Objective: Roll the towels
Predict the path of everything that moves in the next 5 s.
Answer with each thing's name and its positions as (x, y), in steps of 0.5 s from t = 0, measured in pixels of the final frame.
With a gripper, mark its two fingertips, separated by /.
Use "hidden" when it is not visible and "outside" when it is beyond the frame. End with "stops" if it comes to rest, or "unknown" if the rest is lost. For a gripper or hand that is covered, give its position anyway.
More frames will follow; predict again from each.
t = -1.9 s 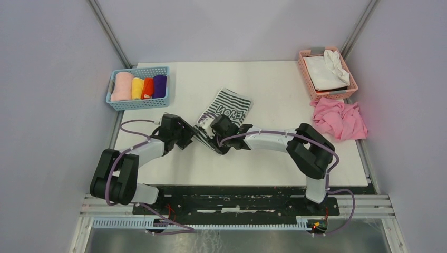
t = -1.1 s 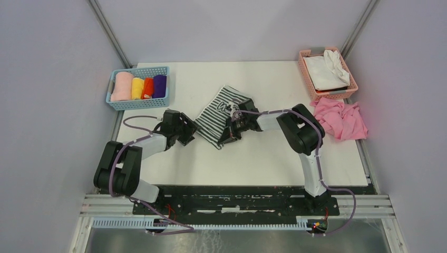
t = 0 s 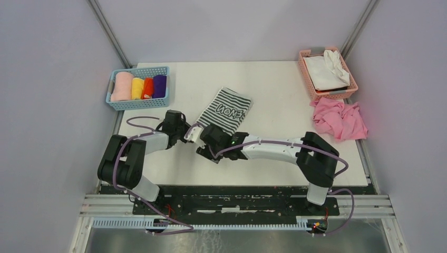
green and white striped towel: (223, 117) (221, 119) (221, 119) (221, 119) (221, 126) (219, 135) (220, 134) stops
robot's left gripper: (198, 134)/(200, 133) (197, 137)/(199, 135) (197, 137)/(199, 135) (197, 137)/(199, 135) (192, 145)/(196, 140) (184, 148)/(193, 137) (190, 151)/(198, 142) (195, 147)/(202, 138) stops
robot's right gripper: (211, 155)/(215, 145) (214, 153)/(216, 144) (214, 151)/(217, 141) (217, 147)/(220, 139) (216, 154)/(216, 154) (214, 156)/(214, 156) (217, 155)/(217, 155) (219, 153)/(221, 153) (218, 152)/(225, 142) (210, 155)/(215, 142) (213, 151)/(215, 146)

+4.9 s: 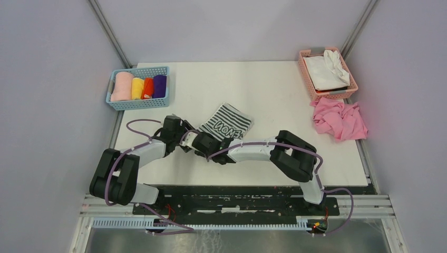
green and white striped towel: (223, 131) (223, 138) (225, 142) (227, 142) (229, 142) (229, 143) (228, 143) (225, 143) (225, 143) (228, 143) (234, 144)
robot's left gripper: (197, 144)/(204, 137) (189, 145)/(199, 134) (191, 152)/(199, 141) (200, 147)/(209, 137) (209, 144)/(214, 139) (199, 143)/(209, 134) (204, 141)/(208, 138) (193, 145)/(200, 139) (189, 153)/(200, 143) (200, 154)/(209, 146) (211, 150)/(218, 143)
robot's right gripper: (212, 151)/(215, 145) (215, 156)/(215, 156) (216, 156)/(216, 156) (218, 155)/(218, 155) (220, 155)/(220, 155) (221, 156)/(221, 156) (221, 156)/(222, 156) (222, 158)/(222, 158) (224, 158)/(224, 158) (224, 158)/(225, 158) (228, 158)/(229, 158)

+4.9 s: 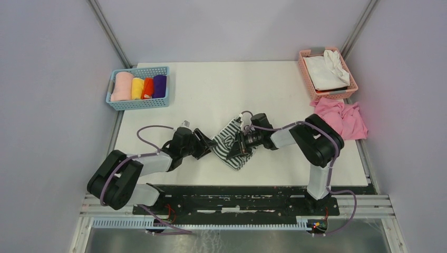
green and white striped towel: (234, 143) (234, 147) (234, 151) (233, 152) (237, 153) (237, 152) (221, 142) (219, 145) stops
robot's left gripper: (210, 150)/(217, 144) (218, 147)/(225, 141) (211, 152)/(219, 144) (194, 155)/(202, 144) (207, 153)/(217, 142) (215, 148)/(218, 145) (202, 146)/(202, 145) (201, 149)/(201, 149) (194, 156)/(200, 146) (189, 156)/(197, 142) (198, 147)/(202, 142)
robot's right gripper: (227, 158)/(228, 158) (235, 158)/(240, 156) (226, 161)/(226, 161) (221, 163)/(221, 163) (225, 162)/(225, 162) (225, 161)/(225, 161) (219, 151)/(220, 151) (219, 160)/(223, 155) (218, 162)/(218, 162) stops

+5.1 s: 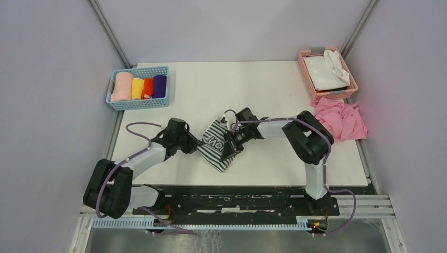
robot's left gripper: (200, 145)/(202, 143) (198, 147)/(200, 145) (198, 147)/(200, 145) (198, 147)/(200, 145) (194, 148)/(199, 141) (184, 147)/(194, 133) (192, 154)/(202, 141) (197, 154)/(205, 144) (200, 151)/(204, 146) stops
robot's right gripper: (222, 160)/(223, 160) (224, 159)/(231, 151) (216, 172)/(221, 157) (217, 170)/(221, 159) (219, 161)/(219, 161) (218, 164)/(218, 164) (219, 166)/(219, 166) (220, 166)/(220, 166) (223, 162)/(229, 158) (218, 167)/(227, 150) (220, 172)/(223, 157)

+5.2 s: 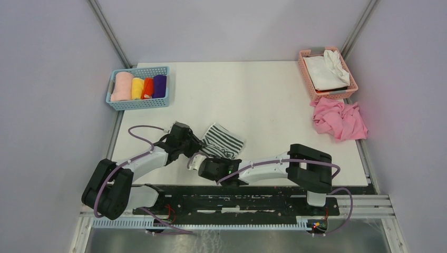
robot's left gripper: (201, 150)/(205, 145) (193, 148)/(204, 136) (194, 151)/(205, 139) (200, 148)/(210, 138) (205, 146)/(209, 142) (205, 146)/(209, 142) (204, 146)/(209, 143) (200, 148)/(205, 144) (187, 148)/(198, 136) (192, 155)/(201, 143) (202, 152)/(210, 141)
robot's right gripper: (223, 166)/(225, 159) (223, 164)/(225, 160) (221, 161)/(222, 161) (222, 162)/(224, 162) (228, 160)/(232, 157) (223, 168)/(233, 150) (222, 170)/(226, 158) (222, 166)/(225, 161) (216, 165)/(218, 163) (219, 161)/(220, 162) (221, 160)/(222, 161)

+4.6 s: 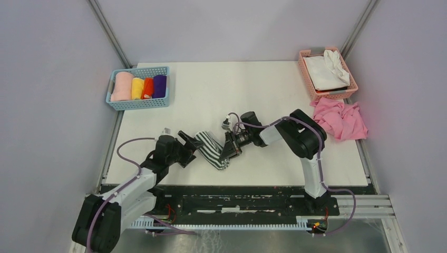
green and white striped towel: (212, 150) (213, 150) (214, 149) (214, 146) (214, 146) (214, 145) (210, 143) (204, 139) (184, 118) (156, 83) (151, 77)
robot's left gripper: (195, 155)/(204, 143) (204, 153)/(211, 142) (210, 154)/(215, 146) (209, 150)/(213, 144) (208, 150)/(212, 143) (207, 151)/(213, 143) (204, 152)/(211, 140) (206, 147)/(210, 141) (180, 117)/(186, 112) (145, 78)/(152, 74) (151, 81)/(156, 78)
robot's right gripper: (220, 161)/(221, 161) (221, 160)/(222, 161) (220, 158)/(222, 160) (228, 150)/(236, 148) (218, 163)/(227, 150) (218, 161)/(221, 156) (214, 161)/(216, 159) (217, 160)/(222, 156) (231, 155)/(242, 146) (235, 159)/(247, 150) (237, 162)/(250, 154)

